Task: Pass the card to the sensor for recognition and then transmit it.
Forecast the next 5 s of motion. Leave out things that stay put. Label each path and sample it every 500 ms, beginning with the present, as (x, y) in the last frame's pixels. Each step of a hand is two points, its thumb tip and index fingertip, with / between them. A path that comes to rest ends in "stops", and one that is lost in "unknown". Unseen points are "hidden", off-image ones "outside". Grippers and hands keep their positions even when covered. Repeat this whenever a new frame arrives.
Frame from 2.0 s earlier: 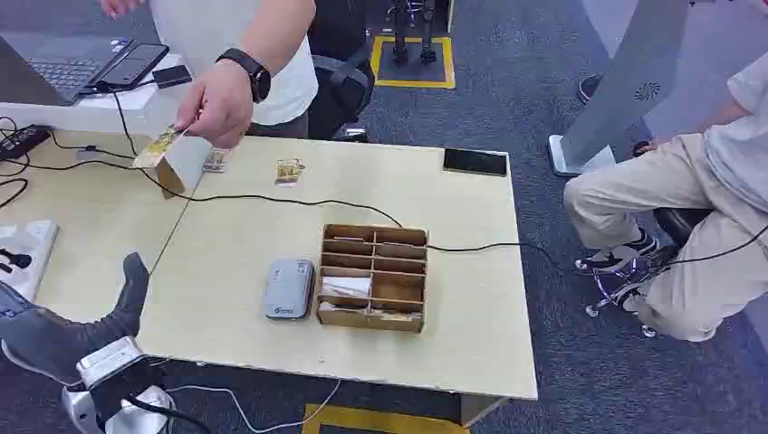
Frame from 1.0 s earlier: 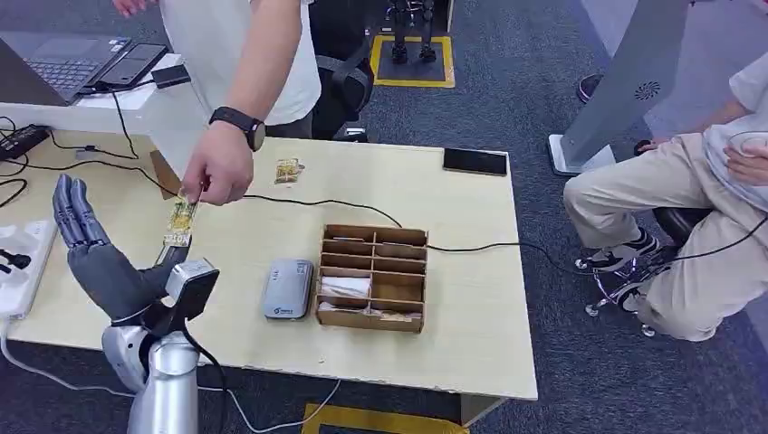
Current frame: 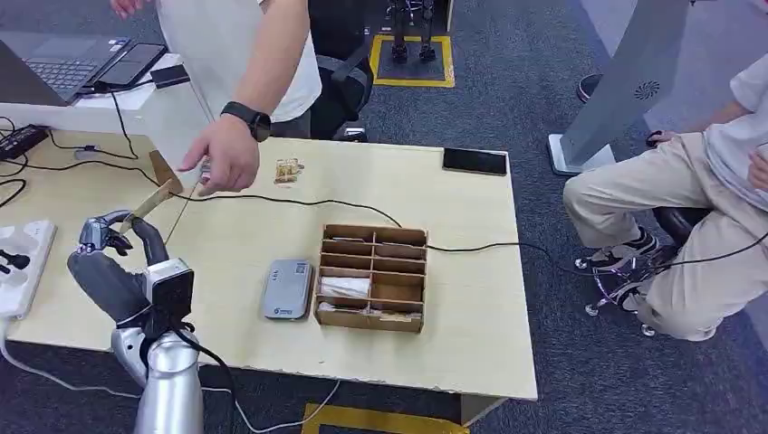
yellow printed card: (149, 205) (161, 209) (174, 214) (220, 217) (214, 238) (224, 250) (243, 264) (259, 275) (274, 285) (289, 295) (294, 291)
small white handheld item: (766, 151) (748, 158) (731, 164) (695, 177) (675, 189) (666, 196) (659, 200) (655, 203) (651, 206) (648, 209) (643, 201)
robot hand: (137, 221)/(131, 215) (156, 220)/(153, 213) (176, 218)/(176, 211) (208, 230)/(210, 219) (217, 245)/(218, 237) (223, 254)/(225, 247) (241, 269)/(242, 261) (257, 281)/(258, 273) (272, 293)/(273, 285) (287, 305)/(288, 296) (294, 300)/(289, 289)
standing person's right hand (with watch): (181, 169)/(199, 193) (225, 172)/(241, 185) (270, 174)/(283, 177) (276, 179)/(294, 175) (278, 178)/(294, 175) (266, 231)/(276, 255) (262, 239)/(266, 268) (267, 215)/(274, 243) (275, 188)/(284, 213) (282, 161)/(295, 183) (277, 162)/(289, 185)
standing person's left hand: (145, 5)/(124, 17) outside outside outside (113, 1)/(97, 4) outside (151, 4)/(142, 8) (150, 4)/(137, 8) (149, 4)/(132, 8) stops
seated person's right hand: (760, 151)/(750, 157) (742, 158)/(730, 166) (724, 164)/(711, 176) (688, 179)/(678, 189) (669, 191)/(660, 200) (660, 197)/(655, 206) (652, 200)/(647, 209) (648, 202)/(643, 211) (644, 203)/(639, 213) (641, 205)/(635, 215) (636, 198)/(629, 207)

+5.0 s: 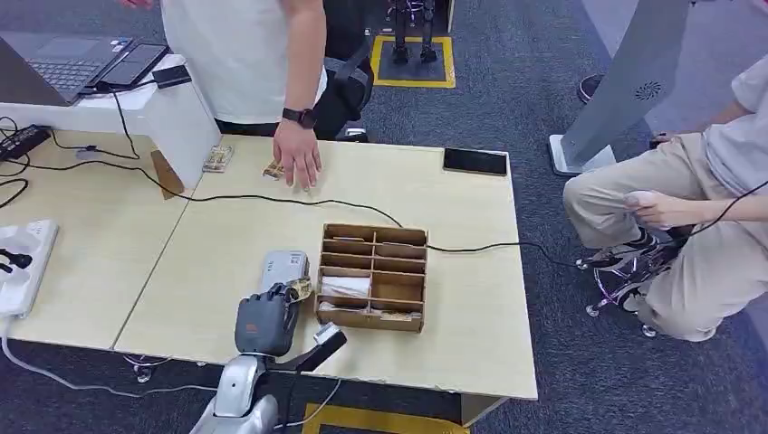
yellow printed card: (294, 291) (294, 283) (284, 246) (263, 197) (266, 159) (280, 162) (274, 167) (256, 162) stops
yellow printed card: (277, 168) (277, 168) (277, 168) (277, 168) (277, 168) (277, 168) (272, 168) (256, 163) hidden hidden hidden
small white handheld item: (643, 201) (655, 162) (678, 113) (665, 78) (689, 61) (766, 55) hidden hidden (755, 88) (748, 98) (725, 115)
robot hand: (294, 300)/(289, 289) (294, 289)/(292, 282) (277, 252)/(276, 243) (263, 203)/(258, 193) (265, 168)/(252, 144) (286, 169)/(200, 116) (276, 215)/(164, 156) (352, 308)/(293, 200) (376, 334)/(361, 246) (387, 345)/(400, 270) (388, 345)/(407, 276)
standing person's right hand (with watch): (277, 162)/(289, 185) (282, 158)/(296, 181) (282, 163)/(299, 181) (269, 181)/(275, 194) (278, 146)/(278, 155) (289, 155)/(295, 161) (269, 162)/(271, 179) (258, 159)/(253, 173) (258, 146)/(263, 162) (259, 141)/(267, 159) (256, 150)/(262, 164)
standing person's left hand: (151, 5)/(130, 7) (154, 7)/(131, 11) (149, 6)/(127, 8) (145, 2)/(130, 5) (154, 4)/(131, 7) (155, 5)/(132, 8) (142, 1)/(128, 4) outside (115, 32)/(116, 46) (119, 35)/(122, 48) (127, 38)/(131, 49)
seated person's right hand: (636, 198)/(629, 207) (648, 161)/(642, 169) (667, 111)/(662, 120) (652, 78)/(647, 88) (676, 60)/(668, 68) (762, 59)/(751, 73) outside outside (751, 88)/(743, 102) (740, 94)/(730, 105) (713, 110)/(705, 120)

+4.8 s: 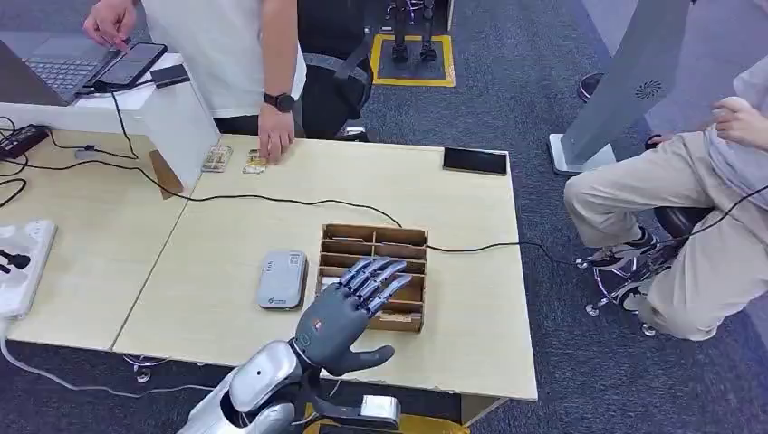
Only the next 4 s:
small white handheld item: (734, 109) (710, 124) (689, 136) (686, 141) (686, 145) (686, 149) (688, 148) (694, 135) (701, 121)
robot hand: (392, 350)/(410, 278) (380, 337)/(402, 272) (367, 323)/(390, 263) (346, 302)/(359, 241) (345, 301)/(357, 260) (345, 300)/(355, 280) (344, 299)/(353, 287) (340, 296)/(348, 284) (335, 295)/(343, 281)
standing person's right hand (with watch): (260, 145)/(264, 161) (250, 158)/(259, 169) (244, 166)/(258, 173) (258, 159)/(271, 164) (260, 158)/(271, 165) (262, 156)/(271, 165) (263, 156)/(271, 165) (263, 150)/(271, 163) (263, 141)/(270, 159)
standing person's left hand: (122, 38)/(127, 50) (134, 36)/(136, 48) (141, 35)/(140, 46) (131, 38)/(128, 48) (129, 40)/(124, 51) (127, 42)/(119, 55) (123, 43)/(114, 56) (118, 45)/(109, 59) (115, 50)/(108, 64)
seated person's right hand: (722, 103)/(714, 114) (700, 119)/(693, 129) (681, 133)/(675, 143) (680, 137)/(672, 149) (680, 141)/(671, 153) (680, 145)/(671, 157) (682, 144)/(672, 156) (687, 134)/(679, 145) (694, 122)/(688, 133)

